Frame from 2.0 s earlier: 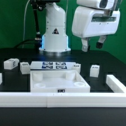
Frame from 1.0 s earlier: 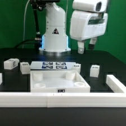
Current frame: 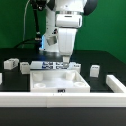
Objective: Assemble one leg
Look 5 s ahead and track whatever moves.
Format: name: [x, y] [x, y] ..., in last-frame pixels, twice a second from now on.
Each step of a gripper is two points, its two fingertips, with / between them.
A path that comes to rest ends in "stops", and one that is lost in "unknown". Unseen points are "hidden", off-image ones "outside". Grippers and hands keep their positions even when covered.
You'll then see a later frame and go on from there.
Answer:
white square tabletop: [57, 83] [57, 83] [57, 83] [57, 83] [55, 81] [55, 81] [64, 84] [72, 84] [84, 85] [86, 85] [86, 85]
gripper: [66, 67]/[67, 63] [63, 71]/[62, 68] [55, 79]/[55, 74] [55, 78]/[54, 76] [54, 77]/[54, 77] [56, 77]/[56, 77] [63, 78]/[63, 77] [71, 78]/[70, 77] [83, 79]/[82, 78] [83, 80]/[81, 77] [84, 82]/[81, 75]

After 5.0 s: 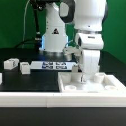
gripper: [84, 82]/[81, 75] [86, 68]/[84, 63] [84, 65]/[85, 61] [84, 65]/[95, 62] [85, 64]/[101, 63] [86, 63]/[104, 64] [88, 64]/[106, 64] [86, 63]/[104, 64] [86, 62]/[103, 63] [84, 65]/[102, 66] [86, 68]/[104, 69]

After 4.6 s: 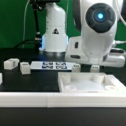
white table leg with tags: [95, 70] [95, 70] [95, 70] [95, 70] [95, 68] [96, 58] [99, 56] [96, 58] [99, 59] [102, 55] [102, 55]
gripper: [85, 66]/[102, 67] [86, 69]/[103, 70] [88, 71]/[105, 73] [92, 71]/[100, 72] [92, 71]/[100, 72] [93, 56]/[101, 56] [95, 57]/[103, 57] [93, 56]/[101, 56] [95, 55]/[105, 55] [98, 50]/[107, 49] [98, 49]/[108, 48]

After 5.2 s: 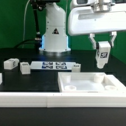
white table leg with tags: [103, 54] [108, 55] [110, 59] [111, 65] [112, 71] [112, 76] [112, 75] stops
gripper: [99, 48]/[109, 47] [103, 46]/[113, 45] [105, 50]/[115, 50] [108, 57]/[118, 56] [107, 63]/[118, 62] [107, 68]/[117, 67] [106, 69]/[120, 68] [102, 69]/[124, 68] [102, 63]/[124, 61] [104, 66]/[125, 63] [102, 67]/[124, 64]

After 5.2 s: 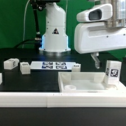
gripper: [101, 67]/[123, 64] [107, 67]/[120, 66] [107, 67]/[118, 66] [108, 67]/[119, 67] [110, 67]/[120, 68] [114, 66]/[121, 68] [104, 66]/[125, 68] [102, 67]/outside [105, 69]/outside [110, 68]/[121, 67] [110, 68]/[121, 67]

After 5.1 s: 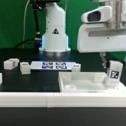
white table leg with tags: [114, 76] [112, 76] [113, 76] [114, 77] [114, 77] [114, 77] [114, 78] [113, 78] [112, 78] [113, 78] [113, 78]
gripper: [109, 67]/[121, 67] [109, 68]/[120, 68] [114, 67]/[123, 69] [110, 67]/outside [108, 67]/outside [107, 68]/outside [100, 70]/[121, 67] [104, 69]/[118, 68] [107, 69]/[117, 68] [109, 69]/[120, 70] [110, 68]/[119, 71]

